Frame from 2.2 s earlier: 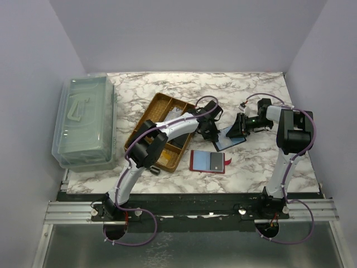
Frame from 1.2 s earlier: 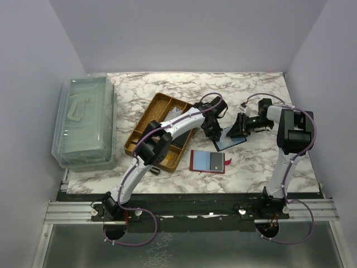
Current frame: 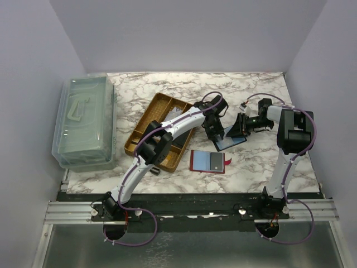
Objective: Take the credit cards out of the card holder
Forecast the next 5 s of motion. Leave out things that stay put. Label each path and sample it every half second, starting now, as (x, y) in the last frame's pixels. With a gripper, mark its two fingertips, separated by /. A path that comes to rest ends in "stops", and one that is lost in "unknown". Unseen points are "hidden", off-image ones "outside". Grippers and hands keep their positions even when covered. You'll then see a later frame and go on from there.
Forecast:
silver patterned credit card: (225, 138) (225, 138) (227, 137) (233, 131) (238, 126) (238, 123) (235, 122) (230, 121) (228, 121) (194, 118) (166, 122)
left gripper: (223, 138)/(218, 141) (220, 140)/(218, 142) (221, 140)/(218, 142) (222, 139)/(215, 141) (222, 138)/(213, 140) (217, 128)/(207, 133) (215, 118)/(204, 125) (222, 119)/(218, 123) (226, 119)/(225, 122) (193, 117)/(192, 119) (166, 121)/(165, 122)
right gripper: (226, 135)/(229, 138) (227, 135)/(229, 138) (229, 135)/(230, 137) (235, 129)/(236, 131) (241, 123)/(242, 124) (241, 120)/(241, 122) (237, 119)/(238, 121) (233, 118)/(233, 120) (230, 117)/(231, 119) (230, 119)/(230, 121) (230, 120)/(231, 122)

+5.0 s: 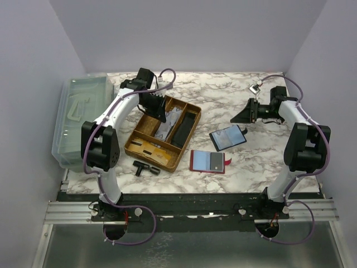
left gripper: (166, 121)/(165, 122) (163, 123)/(161, 125) (163, 115)/(160, 119) (171, 111)/(165, 119) (196, 124)/(187, 132) (206, 132)/(194, 139) (214, 134)/(202, 141) (220, 137)/(211, 143) stops
right gripper: (230, 120)/(231, 122) (230, 122)/(230, 125) (231, 123)/(231, 128) (230, 125)/(228, 136) (222, 130)/(218, 149) (223, 143)/(221, 159) (228, 136)/(226, 150) (225, 138)/(234, 143) (226, 134)/(230, 136) (223, 138)/(231, 140) (224, 132)/(229, 146)

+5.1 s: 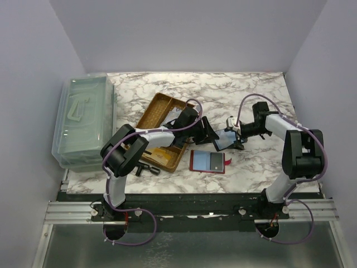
left gripper: (219, 138)/(211, 143) (219, 137)/(212, 142) (219, 136)/(212, 142) (219, 137)/(213, 142) (220, 135)/(213, 141) (222, 134)/(215, 140) (223, 133)/(215, 139) (223, 132)/(215, 138) (224, 130)/(217, 135) (230, 126)/(223, 131) (234, 127)/(228, 132)
right gripper: (225, 130)/(228, 147) (224, 130)/(226, 145) (225, 129)/(224, 143) (225, 130)/(224, 146) (226, 131)/(224, 146) (226, 133)/(223, 146) (225, 134)/(222, 145) (225, 133)/(221, 145) (227, 133)/(225, 143) (229, 136)/(235, 138) (228, 137)/(231, 140)

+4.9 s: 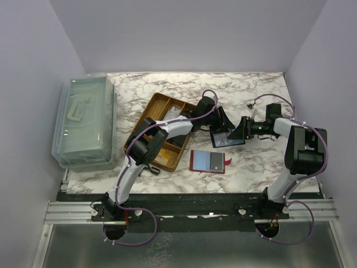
black card holder with blue sleeves: (228, 137) (228, 137) (232, 135) (226, 135) (228, 132) (226, 130) (225, 132) (228, 136) (232, 140) stops
white card with black stripe: (228, 135) (230, 135) (233, 133) (229, 131) (230, 128) (230, 127) (229, 128) (223, 127) (216, 126) (206, 125) (178, 118)
left gripper: (235, 127)/(228, 132) (233, 128)/(226, 132) (226, 125)/(220, 130) (229, 124)/(223, 130) (230, 123)/(223, 129) (230, 123)/(225, 127) (228, 125)/(225, 127) (222, 125)/(220, 127) (215, 123)/(214, 125) (204, 122)/(203, 123) (179, 115)/(177, 116)
right gripper: (227, 137)/(230, 140) (231, 137)/(233, 139) (237, 136)/(238, 138) (232, 134)/(233, 136) (233, 131)/(234, 133) (234, 131)/(234, 133) (233, 132)/(234, 134) (233, 133)/(233, 135) (233, 133)/(234, 135) (234, 135)/(235, 137) (235, 137)/(236, 139)

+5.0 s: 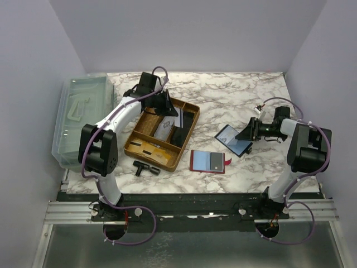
white card with black stripe: (178, 118) (163, 118) (161, 123) (162, 124) (162, 125) (163, 126) stops
left gripper: (178, 114)/(177, 116) (165, 115)/(163, 116) (164, 119)/(162, 121) (164, 120)/(163, 121) (165, 121)/(163, 122) (166, 122)/(164, 123) (167, 121)/(164, 123) (167, 121)/(165, 123) (166, 121)/(163, 123) (167, 121)/(163, 123) (171, 123)/(165, 124)

